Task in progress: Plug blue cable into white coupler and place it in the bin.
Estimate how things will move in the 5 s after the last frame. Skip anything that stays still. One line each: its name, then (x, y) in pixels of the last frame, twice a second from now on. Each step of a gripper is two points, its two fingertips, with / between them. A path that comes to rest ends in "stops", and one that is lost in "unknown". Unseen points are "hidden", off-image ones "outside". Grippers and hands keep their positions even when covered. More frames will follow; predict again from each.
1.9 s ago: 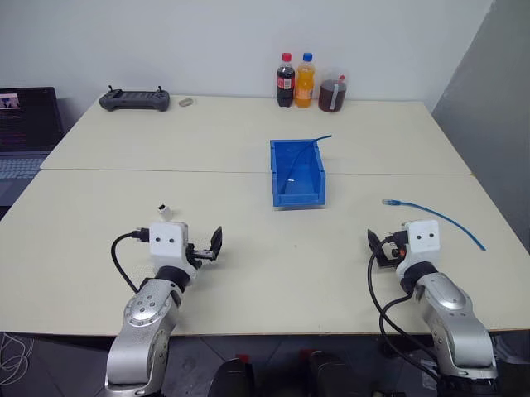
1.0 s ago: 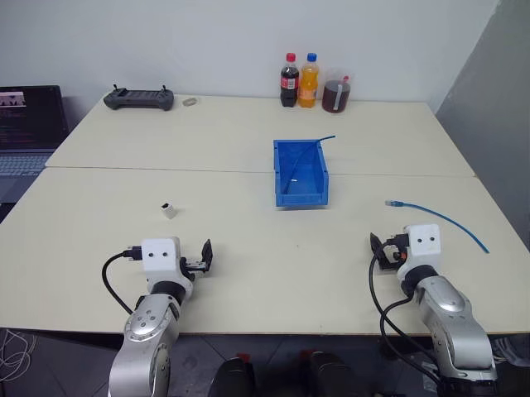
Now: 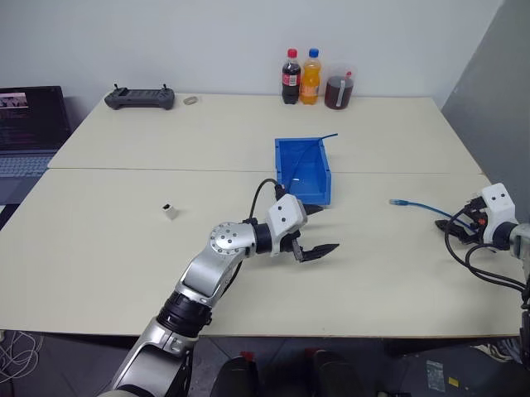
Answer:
blue ethernet cable: (445, 216) (446, 218) (447, 219) (384, 228) (321, 237) (272, 245) (272, 245) (272, 245) (280, 237) (301, 218) (321, 199)
left gripper: (324, 208)/(340, 245) (344, 204)/(357, 243) (345, 205)/(359, 244) (300, 231)/(321, 262) (254, 257)/(283, 280) (217, 275)/(253, 291) (206, 247)/(239, 267) (213, 239)/(232, 266) (231, 237)/(240, 264) (249, 230)/(255, 248) (266, 223)/(271, 231)
right gripper: (434, 222)/(464, 207) (443, 225)/(457, 218) (455, 223)/(458, 220) (393, 231)/(396, 227) (332, 238)/(333, 235) (282, 248)/(284, 239) (301, 247)/(308, 224) (320, 253)/(328, 222) (326, 257)/(335, 226) (322, 258)/(332, 228) (318, 258)/(328, 229)

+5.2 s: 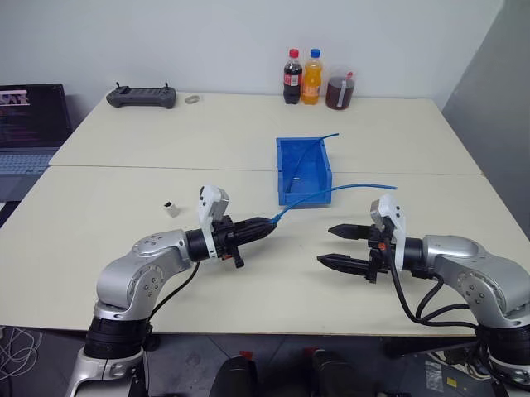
blue ethernet cable: (330, 191) (347, 191) (362, 191) (363, 191) (359, 192) (356, 190) (358, 183) (356, 180) (361, 172) (365, 171) (369, 170)
left gripper: (273, 220)/(277, 225) (285, 221)/(288, 227) (290, 224)/(293, 232) (292, 227)/(297, 235) (290, 229)/(298, 239) (278, 234)/(290, 247) (219, 243)/(246, 259) (157, 228)/(199, 226) (164, 220)/(199, 206) (170, 214)/(195, 206) (176, 208)/(190, 206)
right gripper: (316, 258)/(327, 230) (305, 246)/(311, 226) (293, 234)/(295, 220) (291, 227)/(292, 219) (292, 225)/(293, 219) (293, 221)/(294, 218) (295, 214)/(296, 210) (295, 209)/(296, 206) (299, 202)/(300, 198) (302, 201)/(303, 198) (305, 200)/(306, 197)

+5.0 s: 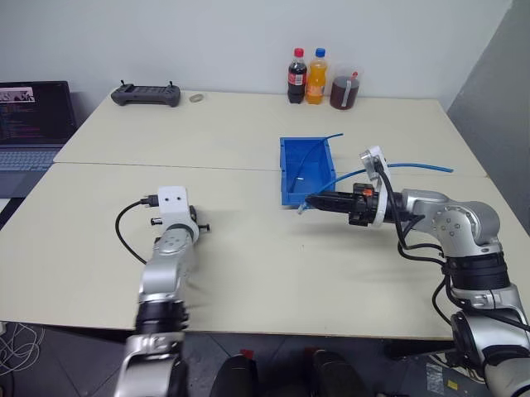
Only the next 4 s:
blue ethernet cable: (369, 170) (352, 176) (329, 196) (321, 203) (317, 201) (309, 201) (315, 189) (333, 160) (352, 131)
white coupler: hidden (260, 245) (273, 254) (274, 252) (272, 252) (272, 253) (276, 240) (288, 207) (300, 173)
left gripper: (176, 208)/(190, 206) (265, 243)/(270, 254) (280, 253)/(282, 266) (279, 251)/(281, 265) (278, 251)/(281, 265) (278, 252)/(280, 265) (273, 242)/(281, 256) (264, 214)/(283, 232) (254, 187)/(286, 208)
right gripper: (305, 200)/(306, 197) (290, 213)/(291, 209) (274, 238)/(276, 231) (271, 247)/(272, 240) (270, 245)/(271, 240) (268, 248)/(268, 242) (274, 233)/(274, 227) (290, 192)/(291, 188) (306, 152)/(308, 149)

